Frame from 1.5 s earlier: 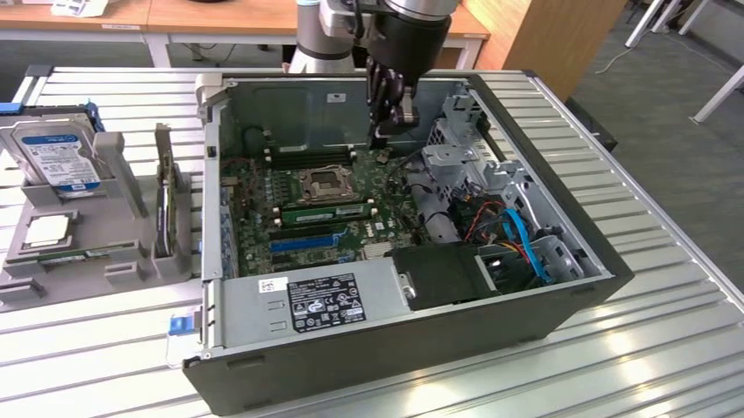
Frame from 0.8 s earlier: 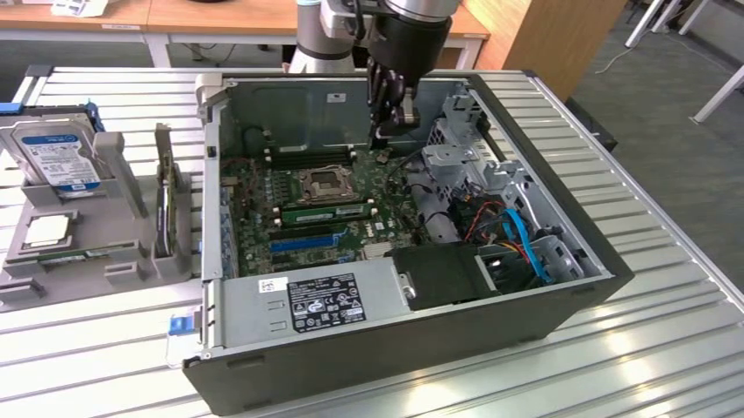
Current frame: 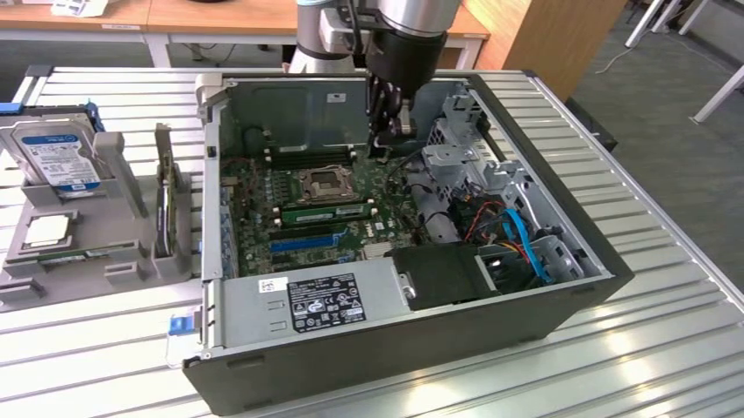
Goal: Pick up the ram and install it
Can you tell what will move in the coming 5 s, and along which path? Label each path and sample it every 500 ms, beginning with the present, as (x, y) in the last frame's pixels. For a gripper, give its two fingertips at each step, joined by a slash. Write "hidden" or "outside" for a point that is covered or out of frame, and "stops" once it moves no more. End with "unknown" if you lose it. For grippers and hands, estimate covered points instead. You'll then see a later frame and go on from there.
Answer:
black robot gripper: (373, 159)/(372, 154) (373, 164)/(371, 159) (372, 168)/(371, 163) (372, 173)/(370, 168) (371, 177)/(370, 172) (371, 181)/(369, 177) (370, 185)/(369, 180) (370, 189)/(369, 184) (370, 193)/(369, 188) stops

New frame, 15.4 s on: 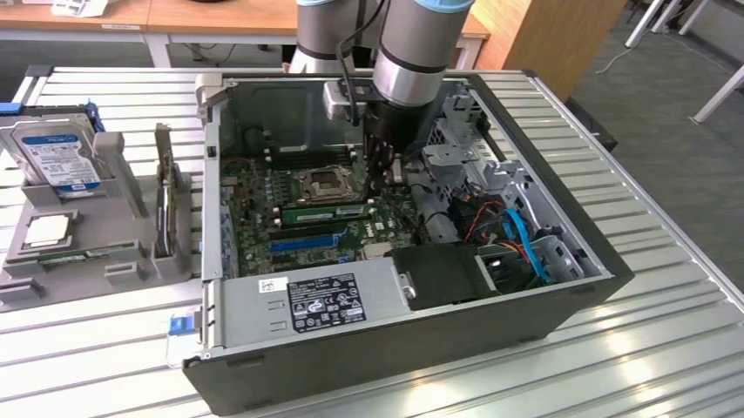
black robot gripper: (374, 197)/(373, 193) (365, 197)/(364, 193) (356, 198)/(355, 193) (348, 199)/(346, 194) (339, 199)/(338, 194) (333, 200)/(331, 195) (325, 200)/(324, 196) (319, 201)/(318, 196) stops

